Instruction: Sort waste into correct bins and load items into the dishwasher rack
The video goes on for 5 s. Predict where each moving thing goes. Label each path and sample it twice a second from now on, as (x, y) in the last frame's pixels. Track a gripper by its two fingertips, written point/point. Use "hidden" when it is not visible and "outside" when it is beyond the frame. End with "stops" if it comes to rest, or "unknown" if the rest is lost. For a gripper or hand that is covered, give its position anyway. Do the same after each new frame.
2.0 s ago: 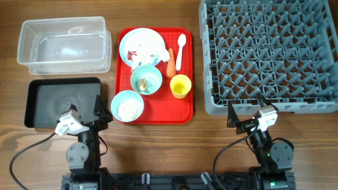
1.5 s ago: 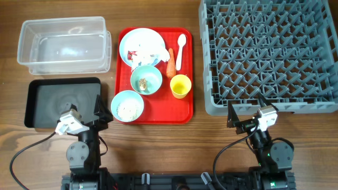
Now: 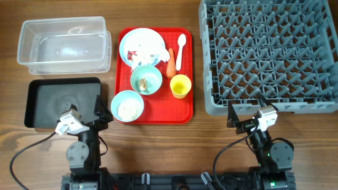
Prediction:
robot's left gripper: (74, 106)/(98, 96) (74, 106)/(98, 96) (74, 106)/(98, 96) (74, 106)/(98, 96) (74, 106)/(98, 96) (74, 106)/(98, 96) (74, 106)/(98, 96) (80, 101)/(105, 95) (74, 72)/(104, 67) (127, 36)/(152, 34) (137, 52)/(155, 51)
robot's right gripper: (229, 101)/(257, 93) (229, 101)/(257, 93) (229, 101)/(257, 93) (229, 101)/(257, 93) (229, 101)/(257, 93) (229, 101)/(257, 93) (229, 101)/(257, 93) (232, 99)/(263, 88) (228, 73)/(259, 54) (215, 57)/(239, 46) (211, 61)/(233, 55)

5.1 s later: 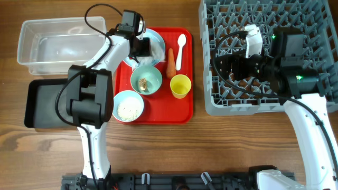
large crumpled white napkin: (149, 55) (134, 46) (77, 23) (70, 49) stops
small white tissue wad: hidden hidden (145, 41) (145, 41) (145, 41) hidden hidden (81, 47) stops
robot's left gripper: (141, 51)/(150, 51) (139, 33)/(139, 33) (61, 27)/(67, 23) (57, 29)/(78, 17) (133, 32)/(155, 34) (143, 42)/(147, 42) (118, 12)/(118, 12) (68, 43)/(91, 32) (120, 18)/(145, 19) (139, 24)/(162, 31) (141, 30)/(162, 38)

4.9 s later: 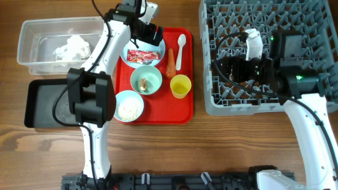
red snack wrapper: (144, 55) (144, 55) (144, 58) (148, 54) (148, 50) (148, 49) (144, 49) (144, 50) (90, 48) hidden hidden
robot's left gripper: (141, 30)/(162, 37) (137, 44)/(156, 51) (131, 50)/(148, 56) (138, 55)/(144, 58) (142, 47)/(142, 47) (145, 44)/(162, 48) (141, 47)/(158, 51) (149, 50)/(149, 50) (84, 31)/(89, 29) (80, 40)/(102, 30) (116, 48)/(143, 43)

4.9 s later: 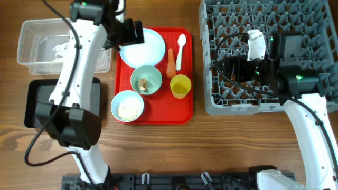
green bowl: (146, 80) (146, 80) (146, 80) (146, 80) (145, 79) (138, 78) (108, 79) (78, 80) (68, 80) (62, 80) (135, 66)
brown food scrap: (143, 84) (143, 84) (143, 84) (143, 84) (141, 83) (134, 83) (104, 84) (74, 83) (71, 100) (74, 120) hidden
robot's left gripper: (115, 44)/(142, 39) (127, 57)/(154, 56) (146, 69)/(167, 72) (155, 72)/(169, 75) (159, 77)/(165, 78) (158, 77)/(158, 77) (147, 66)/(147, 66) (84, 69)/(84, 69) (58, 85)/(58, 85) (54, 78)/(54, 78) (147, 66)/(147, 66)
robot's right gripper: (216, 65)/(240, 61) (234, 69)/(263, 65) (241, 68)/(271, 68) (239, 64)/(265, 67) stops

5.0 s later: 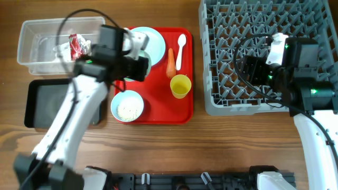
green bowl: (135, 66) (139, 77) (142, 78) stops
light blue bowl: (127, 106) (127, 106) (127, 106) (127, 106) (126, 107) (109, 99) (99, 92) (85, 86) (64, 87) (68, 88) (71, 83)
white rice: (128, 110) (128, 110) (128, 110) (128, 110) (127, 111) (110, 102) (99, 95) (83, 90) (62, 95) (68, 103) (70, 103)
robot's left gripper: (147, 66)/(147, 66) (144, 76)/(156, 79) (131, 87)/(149, 88) (138, 111)/(148, 111) (142, 109)/(142, 109) (131, 95)/(131, 95) (113, 84)/(113, 84) (103, 76)/(103, 76) (64, 79)/(64, 79) (65, 81)/(65, 81) (62, 73)/(62, 73)

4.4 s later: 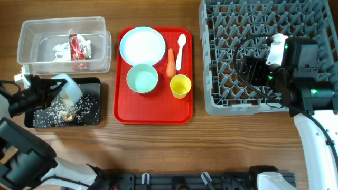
light blue bowl: (68, 89) (70, 84) (73, 79) (81, 78) (113, 89) (128, 102) (129, 107) stops
yellow cup: (181, 86) (181, 86) (181, 86) (181, 86) (181, 86) (181, 86) (181, 86) (181, 86) (181, 86) (180, 83) (181, 66)
robot's left gripper: (66, 81)/(66, 81) (62, 74)/(62, 73) (61, 71)/(61, 71) (65, 68)/(65, 68) (114, 72)/(114, 71) (142, 104)/(142, 104) (138, 108)/(151, 108) (149, 79)/(166, 80) (164, 79)/(176, 80) (172, 84)/(173, 84) (166, 52)/(166, 52)
robot's right gripper: (238, 64)/(265, 67) (238, 64)/(265, 67) (238, 64)/(265, 67) (238, 64)/(265, 67) (239, 63)/(267, 67) (239, 63)/(267, 67) (239, 63)/(267, 66) (239, 63)/(267, 67) (239, 63)/(267, 66) (239, 63)/(267, 66) (220, 54)/(243, 51)

